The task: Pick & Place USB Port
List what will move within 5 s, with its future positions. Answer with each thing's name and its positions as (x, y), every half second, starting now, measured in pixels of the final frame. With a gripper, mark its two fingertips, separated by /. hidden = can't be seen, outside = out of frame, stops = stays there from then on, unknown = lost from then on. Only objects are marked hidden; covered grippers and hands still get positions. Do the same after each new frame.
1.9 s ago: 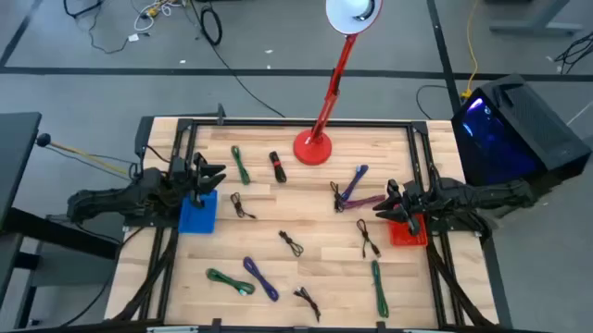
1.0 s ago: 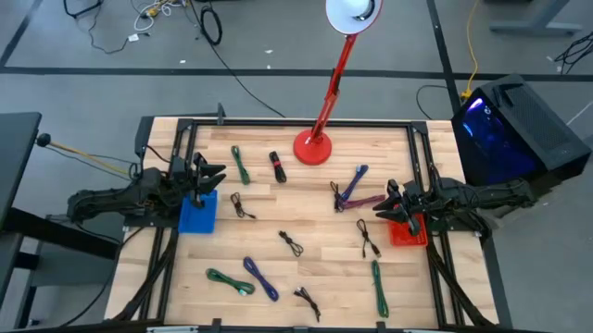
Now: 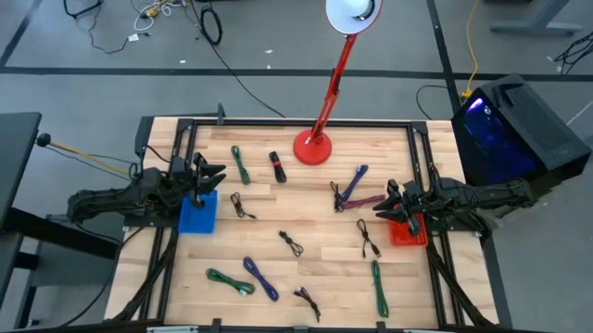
robot's left gripper: (227, 168)/(227, 175) (227, 168)/(227, 175) (227, 167)/(227, 175) (227, 169)/(227, 176) (227, 159)/(230, 164) (233, 141)/(239, 144) (243, 147)/(249, 149) (231, 155)/(238, 157) (232, 166)/(239, 168) (241, 167)/(248, 169) (243, 168)/(243, 168)
robot's right gripper: (376, 215)/(373, 210) (373, 202)/(372, 197) (372, 198)/(372, 192) (385, 186)/(384, 180) (383, 172)/(384, 166) (373, 173)/(374, 167) stops

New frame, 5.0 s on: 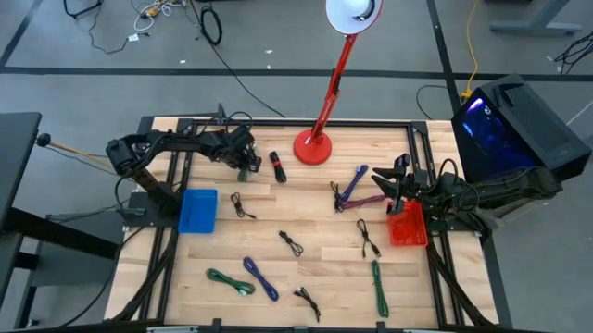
green coiled cable: (246, 165) (233, 167) (205, 181) (200, 190) (200, 195) (199, 200) (198, 203) stops
robot's left gripper: (243, 168)/(243, 168) (234, 170)/(234, 170) (205, 178)/(206, 178) (202, 195)/(202, 195) (198, 208)/(198, 208) (197, 210)/(197, 210) (193, 209)/(200, 211) (194, 206)/(203, 209) (244, 236)/(248, 244) (248, 256)/(251, 265) (263, 224)/(266, 233)
robot's right gripper: (371, 176)/(372, 170) (370, 174)/(371, 168) (369, 171)/(371, 165) (369, 171)/(371, 166) (369, 171)/(371, 166) (369, 171)/(371, 166) (369, 171)/(371, 166) (369, 171)/(371, 166) (368, 172)/(371, 166) (363, 180)/(365, 174) (357, 195)/(359, 189)

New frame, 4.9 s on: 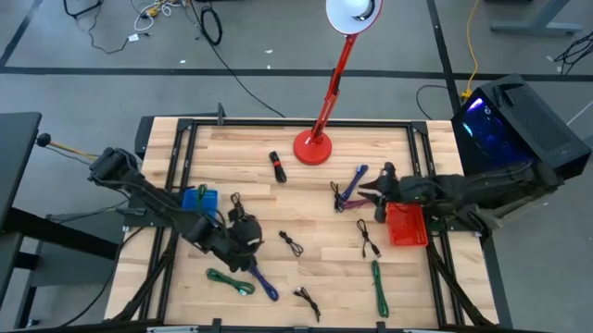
maroon coiled cable: (363, 202) (363, 202) (363, 202) (362, 201) (356, 196) (345, 185) (334, 173) (324, 176) (314, 179) (307, 180) (289, 180)
robot's left gripper: (261, 231)/(264, 241) (265, 208)/(269, 217) (266, 206)/(270, 215) (266, 208)/(270, 217) (270, 208)/(274, 217) (274, 203)/(279, 213) (296, 184)/(300, 195) (310, 169)/(313, 180) (313, 176)/(313, 188) (313, 182)/(313, 187) (309, 181)/(309, 183)
robot's right gripper: (357, 193)/(359, 187) (359, 206)/(359, 198) (358, 208)/(359, 197) (356, 208)/(357, 198) (357, 202)/(357, 201) (358, 190)/(358, 189) (327, 171)/(327, 170) (316, 182)/(316, 181) (313, 178)/(313, 177) (304, 178)/(304, 177) (307, 169)/(308, 161)

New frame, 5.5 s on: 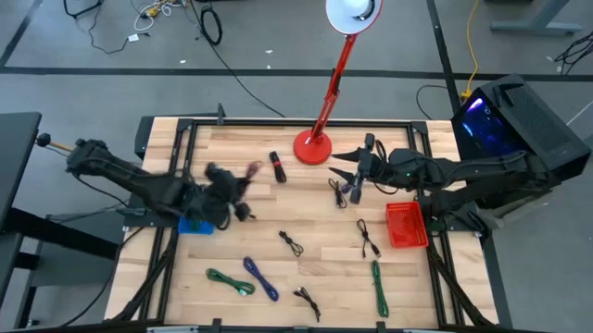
maroon coiled cable: (247, 179) (227, 184) (206, 190) (199, 196) (202, 201) (205, 206) stops
robot's left gripper: (250, 180)/(251, 181) (209, 192)/(210, 192) (198, 199)/(200, 200) (197, 206)/(198, 206) (198, 208)/(199, 208) (194, 207)/(203, 209) (204, 193)/(215, 196) (237, 176)/(246, 183) (255, 167)/(262, 176) stops
robot's right gripper: (329, 168)/(333, 157) (338, 170)/(341, 162) (339, 170)/(342, 162) (339, 170)/(342, 162) (339, 170)/(342, 162) (339, 171)/(342, 162) (339, 173)/(341, 165) (336, 177)/(339, 168) (351, 176)/(353, 168) (352, 191)/(351, 182) (349, 197)/(347, 187)

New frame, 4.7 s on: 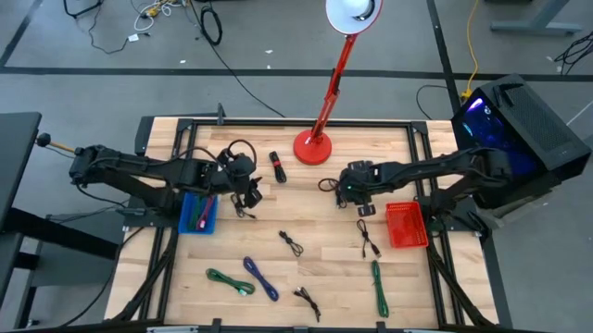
blue coiled cable: (355, 179) (355, 179) (356, 179) hidden (293, 178) (287, 181) (282, 184) (278, 183) (273, 180) (253, 176) (213, 183)
robot's left gripper: (255, 168)/(261, 178) (255, 168)/(261, 178) (254, 170)/(261, 179) (256, 170)/(262, 179) (266, 162)/(272, 172) (281, 168)/(285, 180) (280, 174)/(283, 186) (286, 180)/(287, 194) (285, 178)/(285, 179) (263, 172)/(263, 173) (213, 184)/(214, 185)
robot's right gripper: (353, 196)/(351, 186) (348, 198)/(345, 188) (346, 191)/(346, 190) (342, 175)/(342, 174) (291, 181)/(291, 181) (282, 187)/(282, 187) (282, 188)/(282, 187) (277, 186)/(277, 185) (274, 184)/(274, 183) (281, 178)/(280, 173) (293, 162)/(293, 158)

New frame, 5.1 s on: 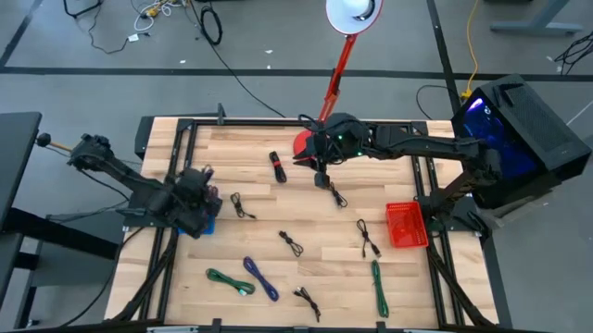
blue coiled cable: (205, 185) (199, 191) (200, 198) (202, 201) stops
robot's left gripper: (207, 186)/(208, 186) (196, 199)/(197, 199) (197, 202)/(198, 202) (199, 206)/(200, 206) (198, 203)/(201, 204) (198, 201)/(201, 201) (198, 200)/(202, 201) (202, 194)/(209, 196) (232, 237)/(237, 244) (224, 279)/(225, 289) (223, 279)/(223, 288)
robot's right gripper: (295, 162)/(295, 158) (298, 169)/(298, 165) (301, 168)/(301, 164) (302, 168)/(302, 164) (301, 169)/(301, 166) (302, 170)/(302, 167) (302, 171)/(302, 167) (302, 171)/(302, 167) (303, 172)/(303, 168) (301, 187)/(301, 183) (298, 186)/(298, 182)

